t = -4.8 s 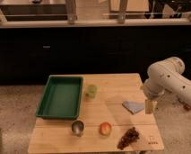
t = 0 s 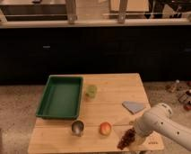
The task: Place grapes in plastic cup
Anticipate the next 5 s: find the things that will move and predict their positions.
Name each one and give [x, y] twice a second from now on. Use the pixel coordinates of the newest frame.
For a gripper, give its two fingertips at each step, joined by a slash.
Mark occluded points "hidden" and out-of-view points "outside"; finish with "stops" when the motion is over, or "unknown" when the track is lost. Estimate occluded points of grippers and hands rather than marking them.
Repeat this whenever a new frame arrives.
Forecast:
robot's right gripper: [136, 141]/[131, 123] [133, 133]/[132, 129] [133, 128]/[133, 127] [133, 131]/[131, 123] [135, 140]/[128, 118] [135, 142]/[127, 118] [133, 142]/[126, 119] [133, 143]/[126, 120] [132, 142]/[126, 123] [130, 136]/[128, 129] [129, 134]/[129, 132]

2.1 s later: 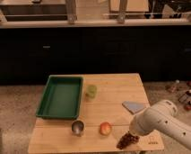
bunch of dark red grapes: [128, 140] [128, 140] [128, 140] [128, 140] [127, 139] [127, 138] [126, 137] [126, 138] [127, 135] [127, 131] [126, 126]
robot's right gripper: [136, 141]/[128, 117] [135, 142]/[126, 118] [133, 142]/[126, 119] [133, 144]/[126, 121] [132, 141]/[126, 124] [130, 135]/[129, 130] [129, 134]/[129, 133] [129, 134]/[129, 133] [130, 131]/[129, 130] [129, 128]/[129, 126] [128, 121]/[127, 120]

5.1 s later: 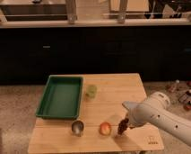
bunch of dark red grapes: [126, 125] [123, 120] [121, 116] [119, 111] [117, 107] [115, 102] [113, 97] [113, 94] [113, 91] [114, 87] [114, 84]
robot's right gripper: [128, 121]/[127, 119] [125, 118]/[124, 116] [121, 113]/[120, 112] [119, 108]/[118, 107] [116, 104]/[116, 103] [115, 100]/[115, 99] [114, 95]/[114, 93] [116, 90]/[116, 89] [118, 87]/[118, 86] [119, 83]/[118, 82] [118, 80]/[118, 79]

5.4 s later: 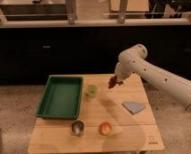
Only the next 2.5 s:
bunch of dark red grapes: [115, 81] [112, 80] [109, 79] [107, 78] [104, 78] [102, 78]
robot's right gripper: [117, 79]/[116, 78] [115, 77]/[114, 76] [112, 76]/[112, 75] [108, 75]/[107, 74] [106, 74]/[105, 73] [103, 74]/[102, 73]

